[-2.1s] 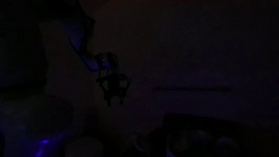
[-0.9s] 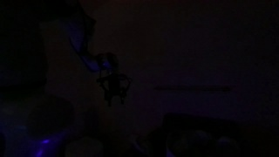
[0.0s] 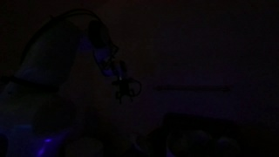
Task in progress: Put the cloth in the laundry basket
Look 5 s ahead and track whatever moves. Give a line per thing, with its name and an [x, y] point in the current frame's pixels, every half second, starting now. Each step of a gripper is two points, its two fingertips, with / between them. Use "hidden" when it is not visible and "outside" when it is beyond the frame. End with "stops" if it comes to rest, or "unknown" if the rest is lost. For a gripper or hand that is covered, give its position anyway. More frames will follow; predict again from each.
gripper: [132, 102]/[121, 104] [133, 105]/[122, 106] [140, 112]/[129, 112] [150, 129]/[139, 127] [149, 143]/[139, 141] [147, 143]/[139, 141] [146, 142]/[138, 141] [144, 147]/[137, 146] [143, 146]/[139, 146] [140, 146]/[139, 146] [142, 140]/[141, 140]

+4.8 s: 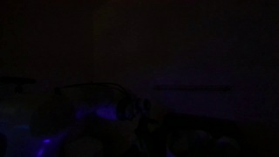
light-colored cloth: [141, 146] [142, 139] [146, 130] [150, 123] [153, 123] [156, 122] [161, 120] [168, 116] [180, 115] [192, 117] [197, 113]
gripper: [140, 144]/[140, 144] [144, 134]/[143, 133] [146, 120]/[145, 119] [151, 110]/[150, 110] [151, 110]/[150, 110] [153, 111]/[153, 111] [158, 103]/[158, 103] [165, 96]/[164, 96] [176, 94]/[176, 93] [192, 95]/[191, 94] [197, 91]/[196, 91]

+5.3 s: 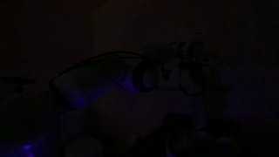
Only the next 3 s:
light-colored cloth: [199, 109] [197, 112] [196, 115] [194, 121] [192, 143] stops
gripper: [197, 86]/[196, 85] [191, 82]/[191, 81] [191, 91]/[190, 91] [192, 96]/[191, 95] [194, 96]/[188, 95] [199, 94]/[188, 91] [199, 99]/[189, 94]

